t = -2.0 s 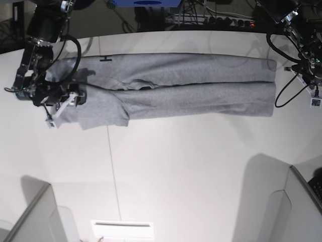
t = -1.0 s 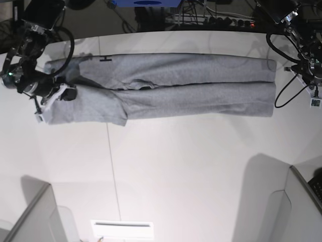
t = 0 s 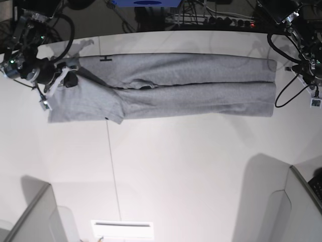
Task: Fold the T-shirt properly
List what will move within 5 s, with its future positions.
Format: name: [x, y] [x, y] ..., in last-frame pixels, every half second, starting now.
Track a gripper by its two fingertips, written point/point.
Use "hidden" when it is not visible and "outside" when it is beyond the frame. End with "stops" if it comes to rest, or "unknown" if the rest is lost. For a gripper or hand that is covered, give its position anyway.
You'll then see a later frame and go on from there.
grey printed T-shirt: [161, 87] [161, 86] [160, 86] [162, 94] [163, 105] [164, 110] [165, 109] [165, 109] [165, 109] [165, 109] [175, 108]
grey printed T-shirt: hidden [4, 152] [7, 146] stops
robot's left gripper: [308, 80]/[307, 80] [307, 80]/[307, 80] [290, 79]/[290, 79] [269, 87]/[269, 87] [273, 106]/[273, 106] [302, 110]/[302, 110] [303, 103]/[286, 110] [286, 108]/[270, 114] [279, 115]/[264, 121] [270, 113]/[268, 113] [282, 109]/[281, 110]
robot's right gripper: [75, 87]/[75, 87] [76, 82]/[75, 82] [65, 102]/[65, 102] [65, 105]/[65, 105] [70, 118]/[69, 118] [68, 128]/[68, 128] [77, 114]/[77, 114] [78, 113]/[77, 113] [78, 113]/[77, 113] [78, 110]/[78, 110] [83, 107]/[83, 107]

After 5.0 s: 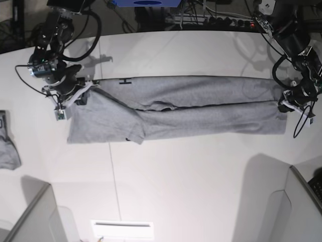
grey printed T-shirt: [175, 108] [181, 106] [175, 106] [168, 106] [164, 107] [160, 107] [159, 107] stops
robot's left gripper: [282, 109]/[281, 110] [292, 105]/[290, 106] [269, 112]/[267, 112] [241, 111]/[239, 111] [224, 107]/[222, 106] [204, 111]/[202, 111] [197, 114]/[195, 114] [188, 114]/[186, 113] [185, 115]/[183, 115] [185, 114]/[183, 114] [191, 117]/[177, 114]
robot's right gripper: [83, 107]/[83, 107] [75, 110]/[75, 110] [75, 109]/[75, 109] [75, 108]/[75, 108] [77, 105]/[77, 105] [77, 105]/[77, 105] [75, 105]/[74, 105] [74, 105]/[74, 105] [74, 107]/[74, 107] [74, 111]/[73, 110] [74, 111]/[74, 110]

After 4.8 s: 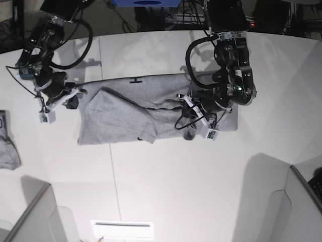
grey printed T-shirt: [157, 107] [157, 107] [157, 107] [157, 107] [157, 107] [157, 107] [157, 107] [156, 107] [153, 112] [159, 115] [167, 116]
robot's left gripper: [185, 115]/[183, 114] [171, 109]/[151, 100] [193, 117]/[184, 115] [283, 85]/[282, 85] [287, 81]/[287, 81] [277, 88]/[276, 88] [248, 98]/[248, 98] [234, 106]/[234, 106] [214, 114]/[214, 114] [210, 120]/[210, 120] [221, 109]/[221, 109]
robot's right gripper: [74, 111]/[73, 111] [74, 110]/[73, 110] [71, 117]/[70, 117] [81, 132]/[75, 125] [83, 129]/[72, 122] [103, 125]/[92, 118] [109, 120]/[99, 116] [104, 117]/[102, 116] [97, 124]/[96, 124] [127, 137]/[125, 137] [146, 136]/[144, 136]

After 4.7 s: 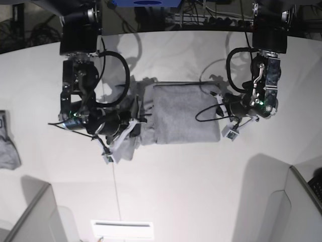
grey printed T-shirt: [164, 116] [170, 116] [176, 116] [182, 116] [184, 115] [185, 115] [186, 114] [186, 113] stops
robot's left gripper: [218, 113]/[217, 113] [222, 107]/[222, 107] [221, 103]/[221, 103] [219, 98]/[219, 98] [219, 98]/[219, 98] [252, 95]/[252, 95] [251, 94]/[251, 94] [284, 83]/[284, 83] [292, 82]/[292, 82] [291, 82]/[291, 82] [291, 75]/[291, 75]
robot's right gripper: [136, 136]/[134, 136] [161, 138]/[159, 138] [186, 129]/[184, 129] [189, 136]/[187, 137] [201, 130]/[200, 130] [201, 129]/[199, 129] [204, 126]/[202, 126] [209, 121]/[190, 124] [222, 116]/[202, 120] [249, 105]/[231, 116] [187, 136]/[187, 136]

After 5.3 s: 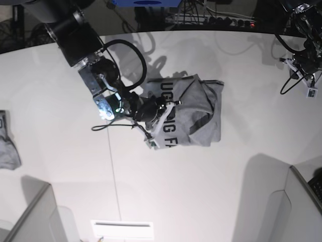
grey printed T-shirt: [185, 111] [187, 111] [189, 110] [190, 111] [192, 111] [193, 111] [193, 111] [193, 111] [193, 111] [192, 109] [184, 101]
robot's left gripper: [291, 76]/[291, 76] [291, 76]/[290, 76] [298, 75]/[298, 75] [297, 74]/[297, 74] [298, 76]/[298, 76] [280, 86]/[280, 86] [265, 107]/[240, 102] [239, 112]/[219, 113] [217, 115]/[199, 119] [215, 110]/[214, 110] [205, 108]/[203, 108]
robot's right gripper: [172, 120]/[172, 120] [219, 99]/[219, 99] [204, 125]/[204, 125] [201, 142]/[201, 142] [228, 134]/[228, 134] [200, 125]/[200, 125] [143, 125]/[143, 125] [130, 115]/[130, 115] [133, 110]/[133, 110] [102, 111]/[102, 111] [82, 103]/[82, 103]

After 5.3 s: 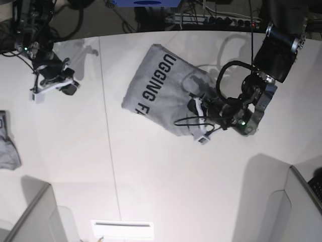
grey printed T-shirt: [171, 92] [162, 82] [160, 85] [161, 88] [161, 94] [161, 98] [160, 99] [161, 100] stops
robot's left gripper: [192, 107]/[190, 106] [179, 104]/[178, 102] [166, 110]/[166, 107] [157, 114]/[158, 111] [164, 120]/[164, 118] [160, 121]/[160, 119] [160, 121]/[160, 119] [160, 137]/[160, 119] [154, 172]/[151, 152] [187, 150]/[187, 150] [209, 91]/[209, 91]
robot's right gripper: [70, 96]/[70, 96] [70, 69]/[70, 69] [79, 61]/[79, 61] [80, 60]/[80, 60] [80, 62]/[80, 62] [87, 60]/[87, 60] [89, 60]/[89, 60] [89, 60]/[89, 60] [89, 60]/[89, 60] [89, 72]/[89, 72] [78, 71]/[78, 71]

